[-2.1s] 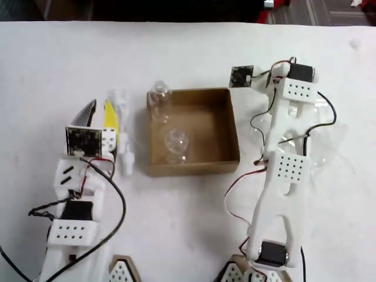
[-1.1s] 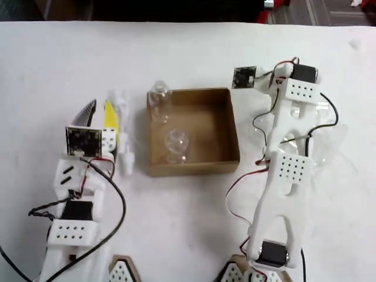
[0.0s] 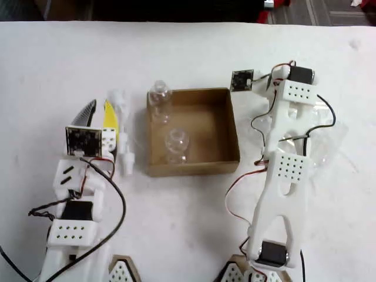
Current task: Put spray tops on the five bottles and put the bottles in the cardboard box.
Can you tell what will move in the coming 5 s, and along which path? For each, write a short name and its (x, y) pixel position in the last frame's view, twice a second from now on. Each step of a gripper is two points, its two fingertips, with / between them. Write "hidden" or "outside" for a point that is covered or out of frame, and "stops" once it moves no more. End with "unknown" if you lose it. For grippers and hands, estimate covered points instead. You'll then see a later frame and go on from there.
clear plastic bottle: (303, 113) (303, 114) (302, 115) (302, 115) (298, 105) (292, 87) (276, 92) (259, 98) (241, 101) (223, 103) (204, 106)
right gripper: (284, 124)/(287, 106) (285, 121)/(287, 107) (284, 122)/(286, 110) (283, 123)/(285, 111) (279, 112)/(281, 100) (272, 94)/(276, 82) (256, 86)/(262, 77) (239, 78)/(249, 73) (223, 75)/(234, 72) (206, 74)/(218, 72) (190, 73)/(201, 72)

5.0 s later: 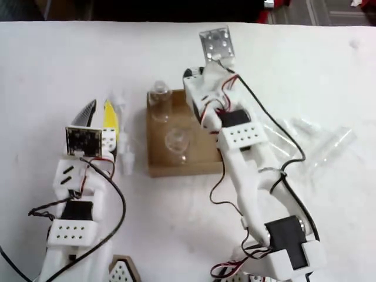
clear plastic bottle: (204, 106) (198, 100) (192, 98) (190, 98) (190, 99) (192, 102) stops
right gripper: (190, 73)/(201, 72) (188, 72)/(199, 70) (183, 73)/(194, 70) (181, 74)/(193, 72) (181, 75)/(193, 73) (184, 80)/(209, 73) (216, 102)/(240, 100) (248, 124)/(272, 127) (279, 146)/(304, 155) stops

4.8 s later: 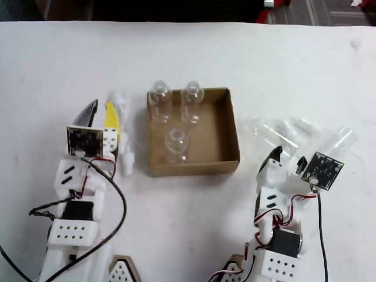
right gripper: (281, 146)/(304, 156) (282, 146)/(305, 157) (284, 146)/(306, 157) (284, 146)/(307, 157) (284, 146)/(307, 157) (291, 140)/(314, 152) (273, 143)/(297, 149) (274, 145)/(298, 150) (280, 148)/(303, 153) (274, 126)/(300, 127) (262, 115)/(280, 101)

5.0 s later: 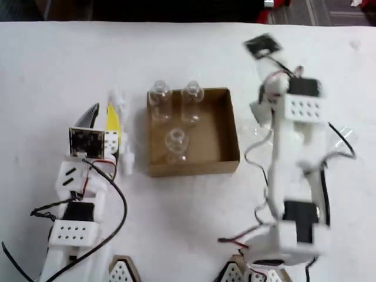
right gripper: (262, 115)/(280, 101) (249, 126)/(266, 109) (246, 131)/(263, 114) (246, 132)/(262, 115) (246, 133)/(261, 116) (246, 135)/(260, 120) (246, 135)/(257, 123) (246, 132)/(256, 122) (246, 130)/(256, 121) (246, 131)/(255, 121) (248, 127)/(257, 117)

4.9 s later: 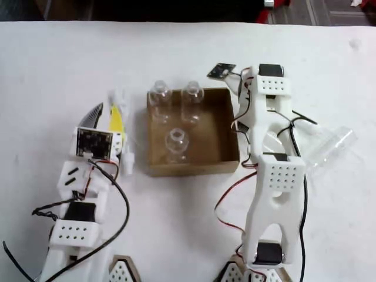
clear plastic bottle: (267, 137) (278, 125) hidden hidden hidden (237, 97) (221, 96) (217, 97) (219, 102) stops
right gripper: (246, 131)/(255, 121) (256, 110)/(265, 101) (273, 84)/(284, 76) (259, 82)/(273, 77) (248, 77)/(263, 73) (225, 68)/(240, 64) (210, 69)/(224, 66) (208, 71)/(221, 69) (211, 77)/(224, 74) (212, 78)/(225, 76) (209, 77)/(222, 74)

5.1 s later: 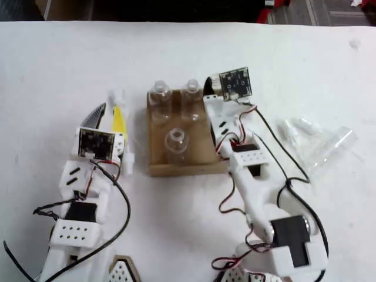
right gripper: (209, 77)/(221, 74) (208, 72)/(220, 69) (207, 72)/(220, 69) (209, 74)/(230, 69) (213, 69)/(236, 65) (253, 79)/(276, 73) (297, 103)/(317, 93) (319, 157)/(323, 135) (325, 163)/(319, 141) (331, 159)/(323, 138) (335, 157)/(326, 136)

